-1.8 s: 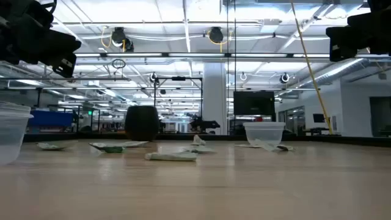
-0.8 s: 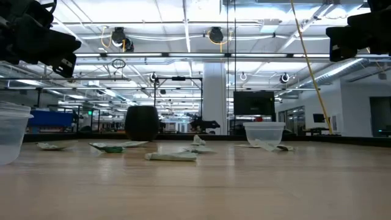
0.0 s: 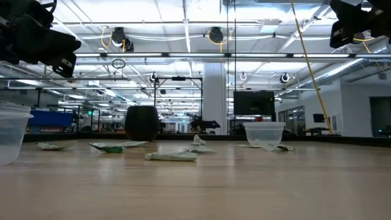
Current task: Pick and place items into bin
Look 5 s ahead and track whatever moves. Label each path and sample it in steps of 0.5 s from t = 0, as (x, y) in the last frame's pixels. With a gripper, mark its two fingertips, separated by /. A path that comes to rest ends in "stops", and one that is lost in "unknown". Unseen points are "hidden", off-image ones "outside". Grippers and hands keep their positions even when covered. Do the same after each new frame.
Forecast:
crumpled white and green wrapper: (274, 146) (274, 146) (274, 146) (274, 146) (275, 146) (279, 147) (278, 146) (259, 116) (253, 104) (255, 103) (260, 113)
robot's right gripper: outside/(331, 5) (322, 3)/(309, 17) (283, 74)/(272, 73) (270, 134)/(266, 127) (281, 144)/(274, 140) (285, 149)/(278, 145) (280, 149)/(278, 148) (257, 122)/(256, 122) (252, 78)/(252, 78) (255, 100)/(256, 100) (259, 115)/(260, 115)

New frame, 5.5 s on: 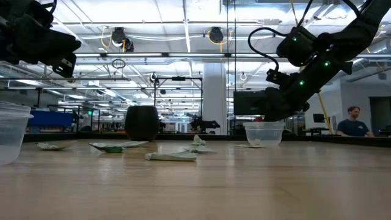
crumpled white and green wrapper: (264, 124) (264, 134) (264, 141) stops
flat pale wrapper: (250, 146) (250, 146) (250, 146) (250, 146) (250, 146) (250, 146) (249, 145) (240, 138) (228, 131) (214, 103) (217, 93)
robot's right gripper: (264, 123)/(266, 123) (251, 111)/(254, 111) (258, 114)/(254, 114) (260, 137)/(256, 136) (255, 146)/(252, 143) (259, 149)/(257, 146) (255, 146)/(254, 145) (247, 138)/(247, 138) (238, 126)/(238, 126) (219, 77)/(219, 77) (220, 89)/(220, 89)

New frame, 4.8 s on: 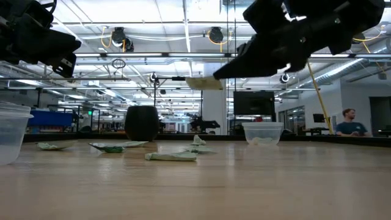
flat pale wrapper: (205, 83) (233, 103) (252, 109) (255, 123) (258, 137) stops
robot's right gripper: (215, 76)/(215, 76) (234, 102)/(234, 102) (253, 104)/(253, 104) (258, 110)/(258, 110) (255, 107)/(256, 107) (231, 95)/(231, 95) (207, 119)/(207, 118) (202, 132)/(204, 129) (201, 131)/(203, 128) (200, 134)/(202, 132) (199, 147)/(200, 145)

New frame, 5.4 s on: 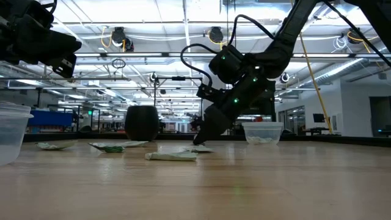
small crumpled white wrapper: (199, 142) (199, 133) (200, 123) (232, 101) (246, 101) (255, 108) (261, 117) (265, 136) stops
robot's right gripper: (201, 147)/(202, 146) (202, 148)/(202, 148) (199, 121)/(199, 121) (228, 99)/(228, 99) (248, 102)/(248, 102) (253, 109)/(253, 109) (256, 112)/(256, 112) (254, 113)/(257, 114) (237, 94)/(237, 95) (235, 60)/(230, 64) (213, 103)/(204, 101)

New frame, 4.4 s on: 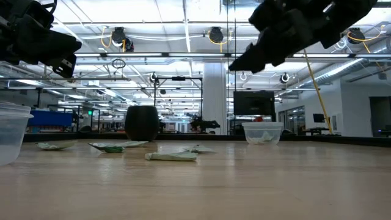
creased pale green wrapper: (199, 149) (199, 149) (199, 149) (199, 149) (199, 149) (200, 149) (201, 147) (205, 137) (222, 114) (243, 106) (251, 113)
robot's right gripper: (234, 65)/(230, 69) (221, 95)/(212, 94) (201, 137)/(195, 133) (201, 150)/(196, 145) (204, 152)/(199, 148) (203, 152)/(201, 149) (201, 149)/(200, 149) (199, 135)/(199, 135) (216, 115)/(216, 115) (238, 104)/(238, 104) (246, 113)/(246, 113)

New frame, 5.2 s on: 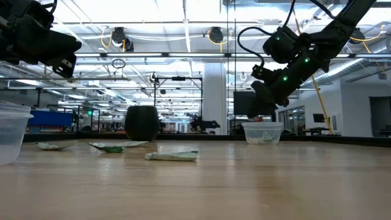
creased pale green wrapper: (254, 116) (257, 119) (259, 137) stops
robot's left gripper: (79, 46)/(75, 42) (79, 46)/(75, 42) (79, 46)/(75, 42) (79, 46)/(75, 42) (79, 45)/(75, 42) (79, 45)/(75, 42) (79, 45)/(75, 42) (79, 45)/(75, 42) (79, 45)/(75, 42) (84, 39)/(79, 36) outside
robot's right gripper: (249, 116)/(249, 116) (251, 120)/(251, 120) (250, 119)/(252, 119) (241, 66)/(240, 70) (273, 40)/(271, 43) (293, 38)/(290, 41) (303, 48)/(300, 51) (308, 53)/(305, 56) (308, 58)/(305, 61) stops

